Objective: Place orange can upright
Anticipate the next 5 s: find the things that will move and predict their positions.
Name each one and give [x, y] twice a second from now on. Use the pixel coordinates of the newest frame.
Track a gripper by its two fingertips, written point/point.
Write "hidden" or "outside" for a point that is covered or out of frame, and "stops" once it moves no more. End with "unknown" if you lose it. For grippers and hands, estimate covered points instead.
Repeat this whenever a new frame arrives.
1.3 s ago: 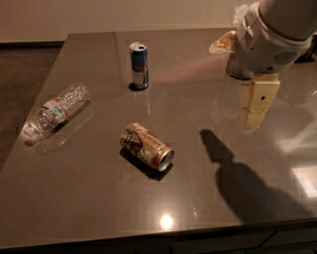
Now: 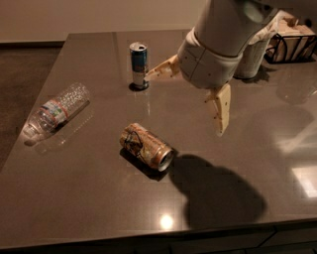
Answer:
robot gripper: [145, 78]/[220, 136] [137, 90]/[217, 135] [129, 102]/[215, 135] [120, 112]/[210, 134] [109, 117]/[202, 131] [99, 135]/[191, 129] [101, 149]/[187, 129] [104, 164]/[184, 134] [107, 173]/[182, 136] [110, 179]/[179, 137] [121, 178]/[168, 144]

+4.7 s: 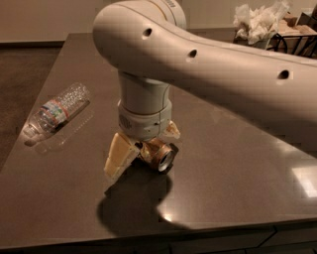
orange can: [147, 147] [143, 151] [141, 150] [141, 143] [141, 137] [137, 128] [136, 121] [137, 114] [138, 112] [140, 110] [142, 108]
robot gripper: [111, 181]/[178, 137] [126, 177]/[163, 148] [133, 172]/[159, 150] [128, 162]/[161, 148] [119, 150]/[158, 147] [111, 137]/[152, 144] [110, 125]/[149, 140] [112, 116]/[149, 135] [114, 111]/[150, 133] [117, 107]/[151, 131] [120, 101]/[151, 129]

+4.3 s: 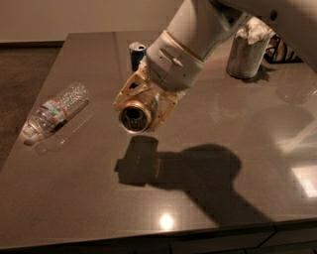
orange can: [139, 111] [141, 108] [143, 106] [145, 104] [148, 103] [149, 106] [149, 108] [148, 110] [150, 112] [152, 113] [155, 111]
robot gripper: [115, 109]/[151, 132] [119, 103]/[151, 130] [122, 98]/[152, 128] [126, 94]/[153, 127] [129, 94]/[156, 125] [131, 94]/[155, 128] [132, 94]/[154, 130] [132, 95]/[151, 132] [136, 95]/[147, 132] [141, 94]/[143, 129] [145, 91]/[143, 125]

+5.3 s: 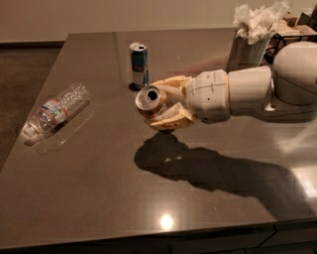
orange can: [157, 109] [156, 104] [156, 100] [156, 101] [157, 102] [161, 103] [165, 103] [167, 104] stops
robot gripper: [147, 89]/[145, 122] [149, 83]/[143, 113] [153, 79]/[143, 105] [156, 79]/[143, 103] [159, 81]/[144, 103] [165, 83]/[148, 104] [169, 83]/[151, 104] [172, 84]/[153, 104] [174, 85]/[155, 105] [176, 81]/[152, 110] [178, 77]/[148, 114]

